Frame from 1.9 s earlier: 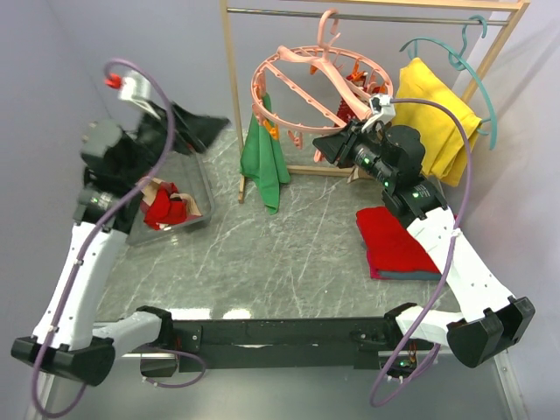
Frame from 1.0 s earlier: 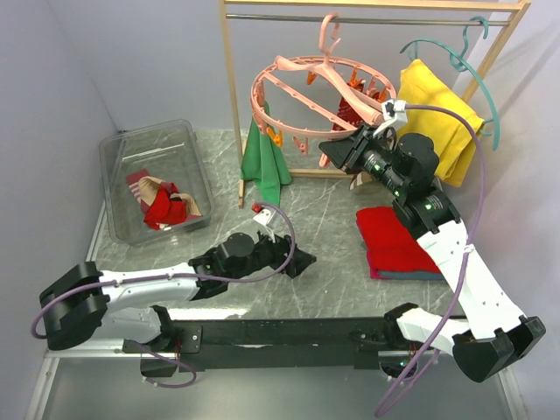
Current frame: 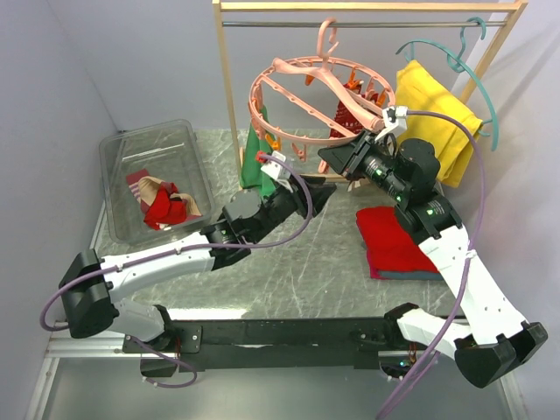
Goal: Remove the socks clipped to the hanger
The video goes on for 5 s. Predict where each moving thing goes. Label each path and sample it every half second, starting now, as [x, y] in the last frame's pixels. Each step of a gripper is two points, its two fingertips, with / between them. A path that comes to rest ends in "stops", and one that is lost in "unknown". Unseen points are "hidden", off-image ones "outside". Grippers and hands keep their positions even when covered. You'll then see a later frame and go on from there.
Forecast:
pink round clip hanger: [322, 95] [322, 95] [323, 95] [320, 90] [315, 85] [312, 86] [313, 85] [314, 83] [323, 77] [326, 77] [320, 79]
brown striped sock: [365, 157] [365, 157] [365, 157] [367, 156] [360, 155] [357, 161] [356, 160] [357, 163] [358, 170] [351, 174] [338, 179]
tan sock: hidden hidden hidden hidden [367, 151] [367, 152] [366, 152] [369, 155] [369, 157] [367, 160] [358, 162]
red patterned sock: [360, 121] [360, 121] [360, 121] [358, 119] [353, 119] [348, 124] [350, 124] [351, 122] [369, 124] [375, 130] [370, 144]
red patterned sock: [347, 114] [347, 114] [346, 113] [345, 109] [345, 111] [343, 119] [344, 119] [344, 118] [357, 119] [366, 123] [368, 135]
green cloth: [262, 162] [261, 163] [262, 164] [264, 162] [267, 160] [268, 160] [268, 159] [268, 156] [273, 143] [276, 140] [277, 140]
yellow cloth on teal hanger: [438, 118] [438, 118] [438, 118] [437, 116] [431, 111] [431, 113] [431, 112] [431, 112] [436, 111] [433, 111] [428, 110]
robot's left gripper: [325, 179]/[335, 185] [325, 170]/[330, 173] [329, 165]/[331, 167] [320, 160]/[323, 161] [302, 152]/[304, 153] [295, 148]/[297, 149] [293, 148]/[296, 148] [291, 147]/[293, 147] [281, 123]/[284, 124] [279, 127]/[281, 127] [265, 137]/[285, 139]
robot's right gripper: [320, 151]/[323, 152] [321, 151]/[324, 151] [320, 153]/[323, 154] [323, 160]/[346, 164] [346, 176]/[376, 182] [352, 168]/[381, 174] [358, 155]/[369, 155] [365, 158]/[365, 158] [370, 159]/[370, 159] [359, 173]/[359, 173] [338, 174]/[338, 174]

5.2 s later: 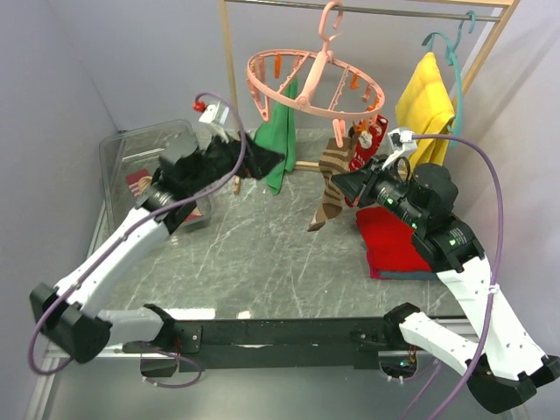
brown striped sock: [332, 181] [331, 180] [332, 181] [333, 179] [334, 175] [323, 180] [315, 181] [311, 182] [310, 185] [299, 206] [258, 248]
red patterned sock: [365, 151] [374, 143] [365, 145] [367, 138] [367, 126] [367, 135] [363, 151] [359, 150] stops
red patterned sock: [367, 142] [371, 136] [368, 136] [366, 130] [361, 119] [360, 125] [357, 134] [353, 136] stops
robot's left gripper: [263, 149]/[284, 155] [303, 212]/[319, 230] [312, 212]/[334, 230] [327, 217]/[327, 217] [321, 211]/[321, 211] [313, 220]/[313, 220] [306, 220]/[306, 220] [300, 219]/[300, 219] [300, 221]/[300, 221] [296, 229]/[296, 229] [283, 248]/[283, 248]
robot's right gripper: [333, 176]/[333, 176] [331, 177]/[331, 177] [330, 179]/[331, 179] [330, 185]/[334, 185] [330, 190]/[346, 191] [351, 165]/[380, 168] [335, 127]/[367, 128] [326, 129]/[350, 130] [323, 127]/[336, 126] stops

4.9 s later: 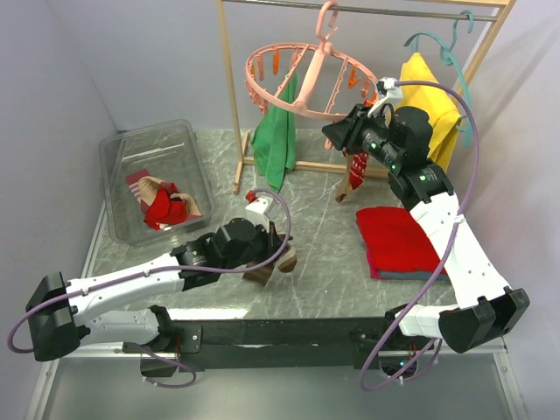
brown striped sock: [273, 260] [215, 213] [175, 173] [164, 180] stops
tan sock: [347, 165] [347, 163] [352, 166] [347, 165] [347, 165] [349, 166] [350, 167] [351, 169] [352, 171] [349, 176] [351, 180]
red patterned sock: [358, 153] [361, 152] [366, 157] [361, 156] [361, 157] [363, 158] [362, 161] [366, 161] [369, 161] [368, 144] [368, 145]
red patterned sock: [353, 136] [353, 138] [359, 143] [355, 140] [355, 141] [356, 143] [355, 145] [359, 147] [361, 146] [361, 131] [357, 127]
robot's left gripper: [287, 245]/[287, 245] [224, 202]/[225, 202] [166, 145]/[167, 145] [167, 177]/[178, 167] [182, 161]/[201, 149] [268, 203]/[289, 205] [323, 189]/[345, 200] [347, 181]/[357, 186] [354, 184]/[354, 184] [351, 185]/[351, 185] [352, 195]/[352, 195]
robot's right gripper: [325, 128]/[331, 128] [327, 129]/[334, 129] [331, 127]/[338, 127] [326, 128]/[333, 128] [326, 130]/[332, 129] [327, 129]/[333, 129] [325, 129]/[331, 130] [326, 130]/[332, 130] [326, 133]/[333, 133] [328, 147]/[346, 149] [364, 136]/[391, 142]

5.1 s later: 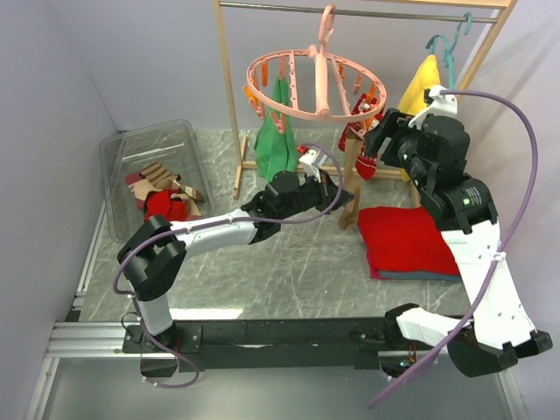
tan sock: [351, 180] [353, 183] [352, 184] [352, 187] [353, 189] [343, 227] [309, 254] [227, 199] [173, 160] stops
red patterned sock: [368, 146] [367, 151] [363, 146] [364, 152] [356, 140] [354, 161] [349, 149] [352, 156] stops
red patterned sock: [356, 127] [364, 131] [358, 128] [357, 131] [349, 128] [349, 145] [347, 134] [348, 141] stops
robot's left gripper: [353, 196]/[353, 196] [356, 198]/[356, 198] [356, 199]/[356, 199] [357, 205]/[357, 205] [358, 206]/[358, 206] [350, 213]/[350, 213] [299, 257]/[299, 257] [215, 183]/[215, 183] [166, 145]/[166, 145] [168, 161]/[170, 156] [150, 157]/[161, 136]
robot's right gripper: [368, 134]/[395, 140] [379, 124]/[400, 129] [360, 127]/[379, 129] [351, 124]/[370, 125] [345, 124]/[357, 123] [351, 123]/[352, 123] [349, 125]/[353, 125] stops

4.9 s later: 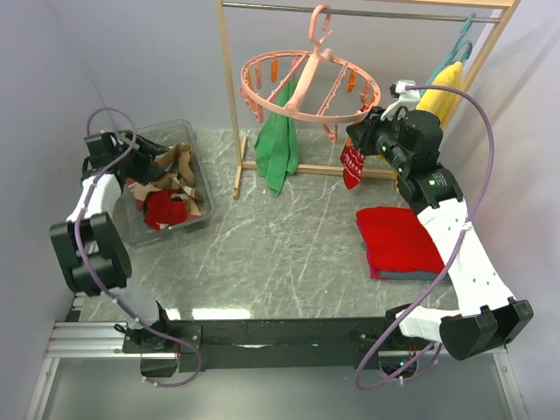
red patterned sock: [353, 156] [353, 162] [349, 161] [348, 163] [350, 164] [352, 170] [353, 172] [355, 180] [352, 192] [350, 194] [349, 195]
red patterned sock: [352, 142] [350, 145] [348, 145] [348, 147] [349, 148] [351, 149] [352, 149] [350, 149] [346, 147] [348, 153] [347, 154]
robot's left gripper: [159, 170]/[168, 149] [209, 147]/[225, 136] [283, 218]/[299, 218] [311, 224]/[329, 230] [341, 197]/[363, 208] [345, 182]/[357, 187] [352, 190]/[352, 190] [357, 203]/[357, 203] [352, 222]/[352, 222] [350, 226]/[350, 226] [346, 226]/[346, 226]
robot's right gripper: [350, 127]/[354, 127] [346, 129]/[350, 129] [344, 130]/[348, 130] [341, 131]/[345, 131] [339, 132]/[343, 132] [336, 134]/[340, 133] [335, 135]/[339, 134] [336, 132]/[342, 132] [327, 142]/[348, 141] [348, 149]/[376, 150] [342, 137]/[365, 137]

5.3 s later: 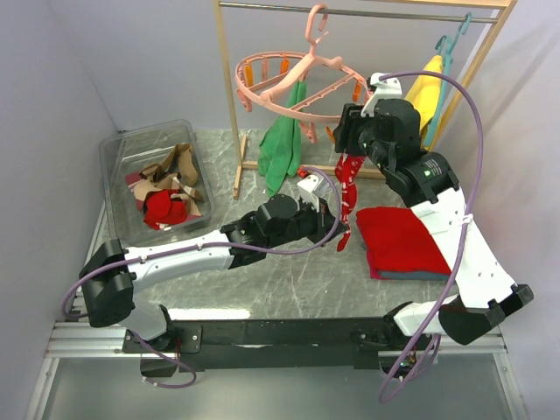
pink round clip hanger: [304, 82] [302, 81] [299, 80] [294, 78] stops
red patterned sock: [348, 196] [348, 198] [348, 198] [346, 198] [339, 240] [305, 252] [226, 206] [150, 159] [160, 176] [168, 191] [168, 192]
red patterned sock: [347, 153] [340, 152] [337, 153] [336, 154] [338, 156] [340, 159] stops
robot's left gripper: [346, 227]/[346, 227] [347, 228]/[347, 228] [348, 229]/[348, 229] [348, 229]/[348, 229] [344, 236]/[344, 236] [315, 251]/[315, 251] [225, 193]/[225, 193] [143, 141]/[143, 141] [166, 183]/[166, 183] [159, 189]/[170, 173] [205, 163]/[217, 156]
robot's right gripper: [336, 131]/[355, 131] [340, 130]/[357, 129] [333, 131]/[350, 130] [335, 127]/[344, 127] [335, 127]/[343, 127] [335, 130]/[343, 129] stops

